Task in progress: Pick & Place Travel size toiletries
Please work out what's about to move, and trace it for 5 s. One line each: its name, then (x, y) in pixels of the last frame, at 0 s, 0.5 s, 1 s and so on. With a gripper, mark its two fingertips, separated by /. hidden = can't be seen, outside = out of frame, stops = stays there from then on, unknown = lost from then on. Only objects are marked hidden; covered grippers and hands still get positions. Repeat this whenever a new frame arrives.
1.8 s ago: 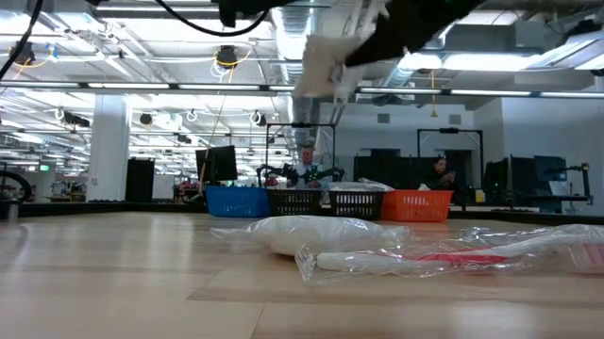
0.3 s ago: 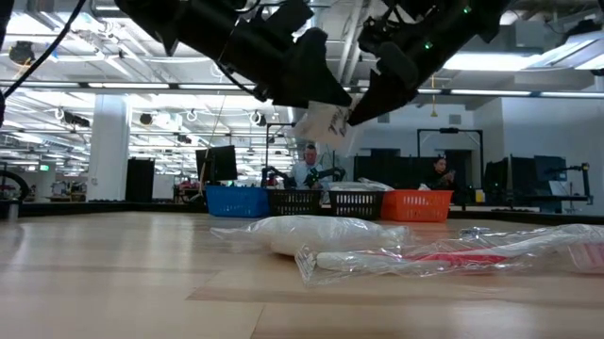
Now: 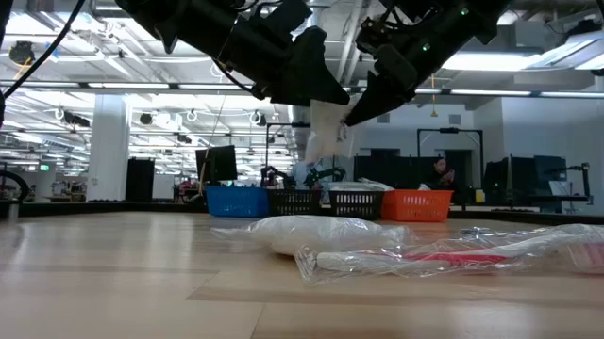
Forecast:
white vanity pack pouch: (332, 129) (328, 123) (327, 120) (325, 83) (331, 60) (339, 41) (343, 31) (342, 33) (341, 35) stops
robot's left gripper: (327, 104)/(347, 100) (330, 109)/(337, 108) (330, 105)/(333, 103) (319, 73)/(321, 71) outside (332, 4)/(332, 1) (331, 11)/(332, 7) (331, 15)/(331, 12) stops
robot's right gripper: (347, 124)/(347, 124) (345, 121)/(345, 121) (353, 109)/(352, 109) (384, 31)/(380, 38) outside outside (383, 0)/(366, 25) (382, 5)/(366, 29) (379, 9)/(368, 23) (367, 14)/(360, 25) (365, 14)/(360, 21)

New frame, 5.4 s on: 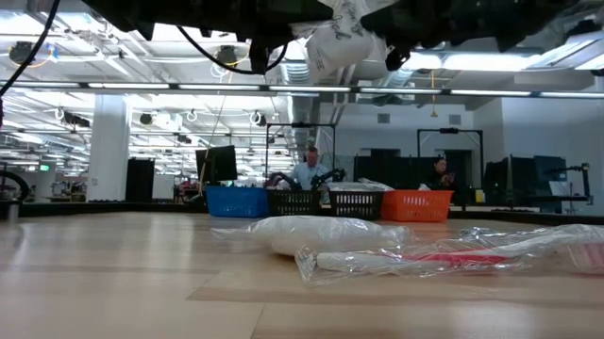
white vanity pack pouch: (342, 40) (347, 58) (360, 96) (363, 153) (366, 176) (363, 178) (358, 179) (348, 183) stops
robot's left gripper: (330, 19)/(331, 13) (323, 42)/(329, 25) (319, 47)/(327, 32) stops
robot's right gripper: (361, 23)/(360, 23) (361, 52)/(361, 52) (372, 86)/(372, 86) (367, 141)/(367, 141) (367, 167)/(367, 167) (364, 168)/(364, 168) (357, 167)/(357, 167) (355, 159)/(354, 158) (353, 168)/(353, 168) (364, 191)/(364, 191) (353, 187)/(353, 187)

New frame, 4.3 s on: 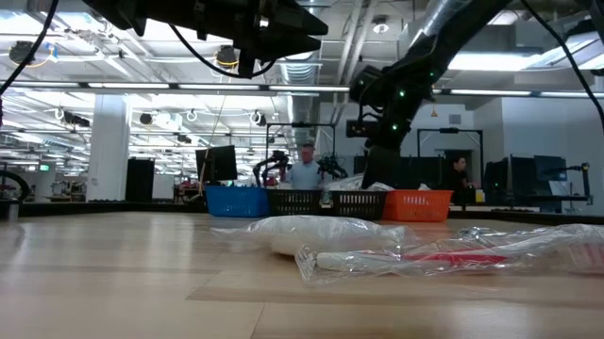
white vanity pack pouch: (349, 184) (350, 185) (350, 186) (351, 186) (356, 186) (357, 186) (359, 186) stops
robot's right gripper: (362, 188)/(362, 188) (364, 188)/(364, 188) (353, 188)/(353, 188) (362, 191)/(362, 191) (360, 212)/(360, 212) (359, 200)/(359, 200) (358, 200)/(358, 200) (345, 186)/(345, 186) (348, 169)/(348, 168) (352, 189)/(351, 185) (351, 202)/(351, 199)

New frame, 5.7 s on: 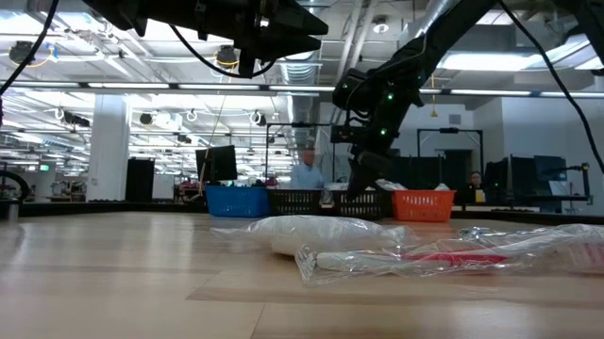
robot's left gripper: (321, 42)/(327, 30) (320, 43)/(326, 30) (321, 43)/(326, 30) (322, 41)/(328, 28) (277, 141)/(280, 132) (265, 166)/(265, 166) (264, 214)/(264, 213) (255, 221)/(255, 221) (253, 218)/(253, 218) (243, 218)/(243, 218) (247, 197)/(248, 197)
robot's right gripper: (347, 199)/(347, 199) (347, 200)/(345, 198) (344, 156)/(344, 155) (366, 73)/(364, 76) (376, 77)/(370, 82) (325, 154)/(321, 156) (326, 181)/(320, 181) (323, 182)/(318, 182) (294, 199)/(294, 199) (281, 225)/(281, 225) (280, 218)/(280, 218)

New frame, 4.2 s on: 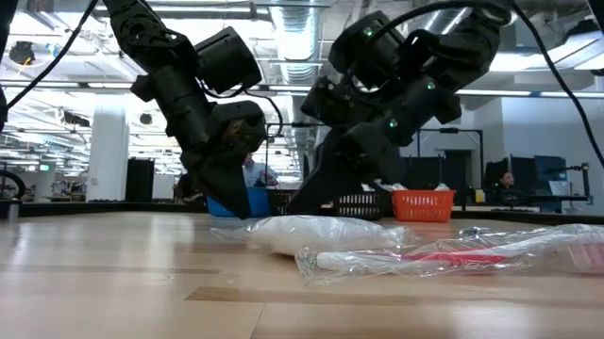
small flat white packet: hidden hidden hidden hidden hidden hidden (250, 232) (235, 232) (237, 232) (254, 235) (259, 235)
robot's left gripper: (246, 217)/(246, 217) (242, 218)/(242, 218) (258, 158)/(258, 158) (259, 135)/(259, 135) stops
robot's right gripper: (289, 208)/(289, 208) (289, 231)/(289, 231) (274, 212)/(274, 212) (267, 209)/(267, 209) (271, 214)/(271, 214) (272, 215)/(272, 215) (254, 246)/(254, 246) (252, 253)/(252, 253) (255, 252)/(255, 252) (262, 230)/(262, 230) (260, 223)/(260, 223)

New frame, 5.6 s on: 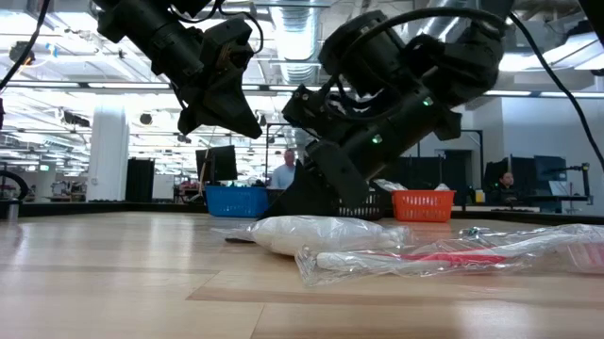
small flat white packet: (261, 235) (265, 235) (270, 235) (270, 235) (270, 235) (267, 235) (262, 234) (261, 234) (261, 234) (261, 234) (257, 221)
robot's left gripper: (260, 135)/(260, 135) (259, 135)/(260, 135) (259, 136)/(259, 136) (259, 136)/(259, 136) (259, 136)/(259, 136) (259, 136)/(259, 136) (258, 137)/(259, 137) (235, 153)/(235, 153) (218, 235)/(223, 231) (224, 233)/(266, 202) (248, 221)/(287, 188)
robot's right gripper: (265, 228)/(265, 228) (275, 224)/(275, 224) (285, 212)/(285, 212) (276, 201)/(276, 201) (278, 205)/(278, 205) (278, 204)/(278, 204) (268, 236)/(268, 236) (277, 246)/(277, 246) stops

